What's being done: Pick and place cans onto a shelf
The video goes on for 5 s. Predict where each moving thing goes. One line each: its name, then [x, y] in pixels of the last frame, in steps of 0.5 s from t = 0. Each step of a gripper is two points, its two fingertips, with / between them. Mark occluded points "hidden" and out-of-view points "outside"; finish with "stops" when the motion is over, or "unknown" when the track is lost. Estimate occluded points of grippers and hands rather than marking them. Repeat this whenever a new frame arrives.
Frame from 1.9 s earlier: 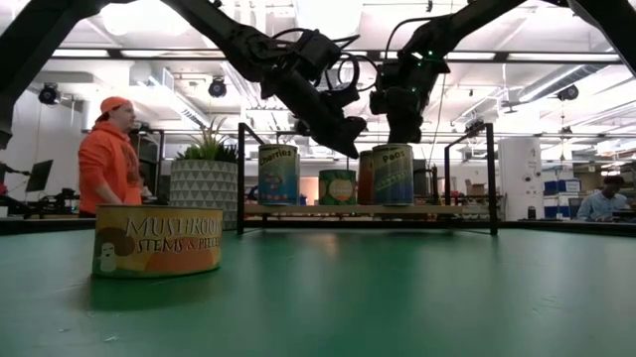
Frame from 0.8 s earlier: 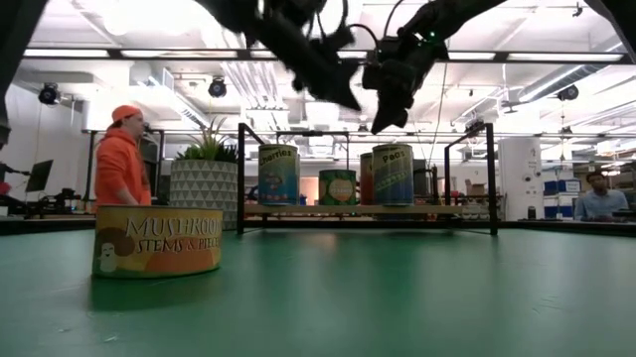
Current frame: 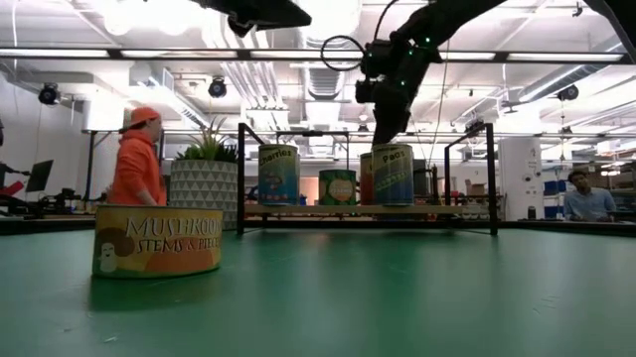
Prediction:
yellow mushroom can: [158, 241] [158, 241] [158, 241] [158, 241] [158, 241] [158, 241] [158, 241] [158, 241] [158, 241] [158, 241] [201, 209]
robot's left gripper: [308, 20]/[308, 20] [306, 26]/[306, 26] [306, 26]/[306, 26] [306, 26]/[306, 26] [307, 6]/[307, 6] outside outside outside outside stops
robot's right gripper: [374, 152]/[374, 152] [380, 160]/[380, 160] [380, 160]/[380, 160] [378, 138]/[378, 138] [368, 40]/[368, 40] [375, 10]/[375, 10] [308, 91]/[308, 91] [240, 132]/[240, 132] [200, 174]/[208, 180] [180, 186]/[201, 193] [188, 249]/[202, 237]

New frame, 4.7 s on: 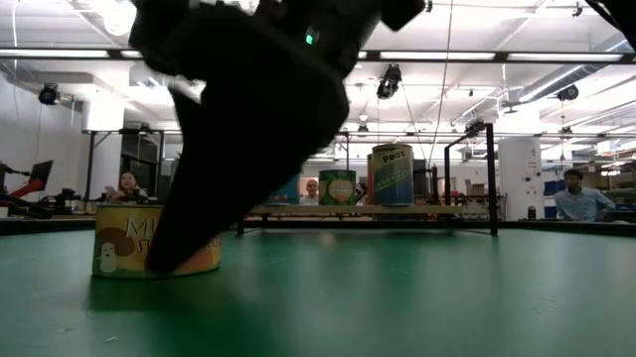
yellow mushroom can: [158, 241] [230, 187] [302, 134] [401, 96] [466, 139] [450, 153] [447, 172] [441, 190] [439, 195] stops
robot's right gripper: [187, 247]/[205, 235] [192, 223]/[200, 217] [334, 137]/[318, 139] [413, 101]/[411, 100] [468, 141]/[479, 138] [457, 162]/[461, 151] [454, 180]/[453, 162] [452, 189]/[453, 172] [453, 180]/[453, 165] [433, 125]/[432, 123] [434, 151]/[434, 151]

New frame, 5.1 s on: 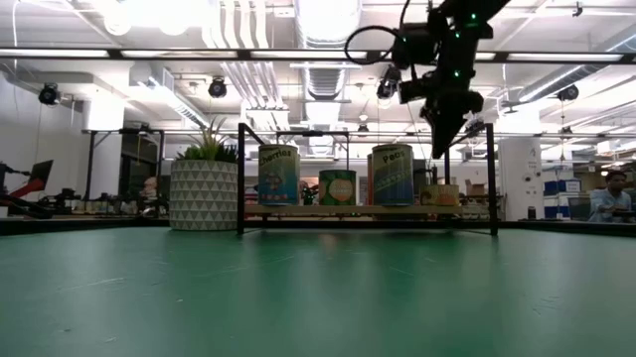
robot's right gripper: [436, 157]/[436, 157] [438, 182]/[438, 182] [440, 186]/[440, 186] [437, 185]/[437, 185] [436, 185]/[436, 185] [437, 185]/[437, 185] [438, 185]/[438, 185] [442, 183]/[442, 183] [442, 159]/[442, 159] [449, 186]/[449, 186] [440, 177]/[440, 177]

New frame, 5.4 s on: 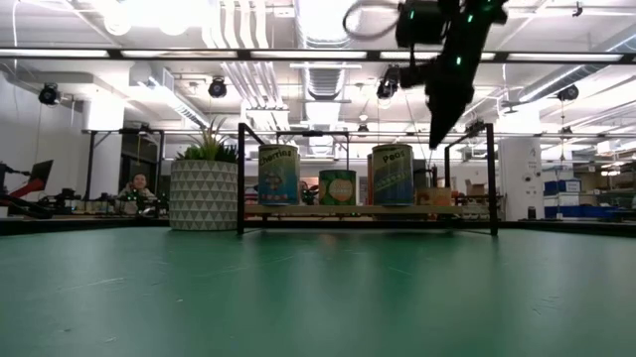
short light blue can: hidden hidden hidden hidden hidden hidden [574, 165] [478, 158] [461, 172] [445, 187] [443, 192]
robot's right gripper: [432, 148]/[432, 148] [469, 72]/[469, 72] outside outside outside outside [605, 126]/[585, 130] [482, 160]/[468, 159] [457, 173]/[448, 171] [458, 190]/[450, 186] [459, 192]/[450, 187]

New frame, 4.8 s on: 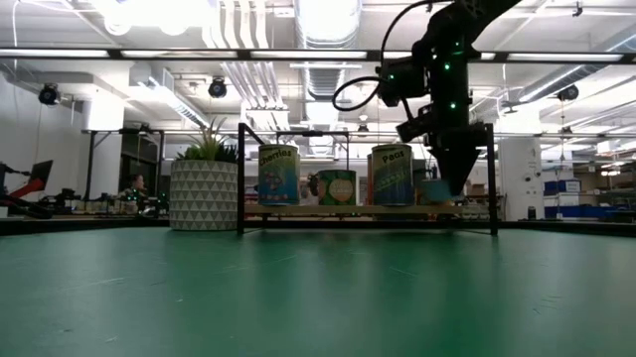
robot's left gripper: outside outside outside outside outside outside outside outside outside outside [128, 24]/[128, 24]
robot's right gripper: [457, 193]/[449, 188] [457, 175]/[449, 172] [443, 128]/[435, 132] [451, 116]/[439, 123] [455, 151]/[454, 151] [465, 193]/[465, 193] [454, 192]/[454, 192] [447, 179]/[446, 179] [396, 54]/[396, 54] outside outside

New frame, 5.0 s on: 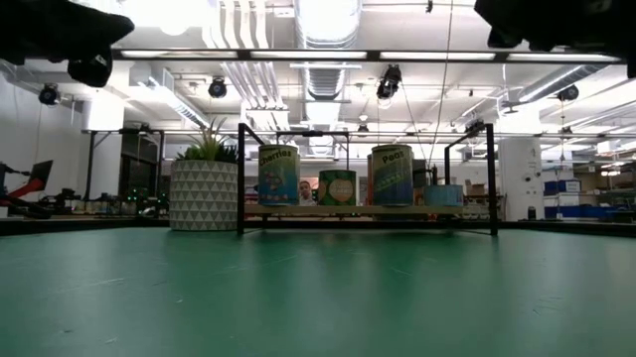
robot's left gripper: [128, 24]/[128, 24] [154, 57]/[154, 57] [147, 77]/[147, 77] [148, 76]/[148, 76] [148, 76]/[148, 76] [133, 79]/[133, 79] stops
robot's right gripper: outside [473, 24]/[473, 25] [480, 29]/[480, 29] [506, 33]/[506, 33] [508, 61]/[508, 62] [495, 100]/[495, 100] [490, 111]/[490, 111] stops

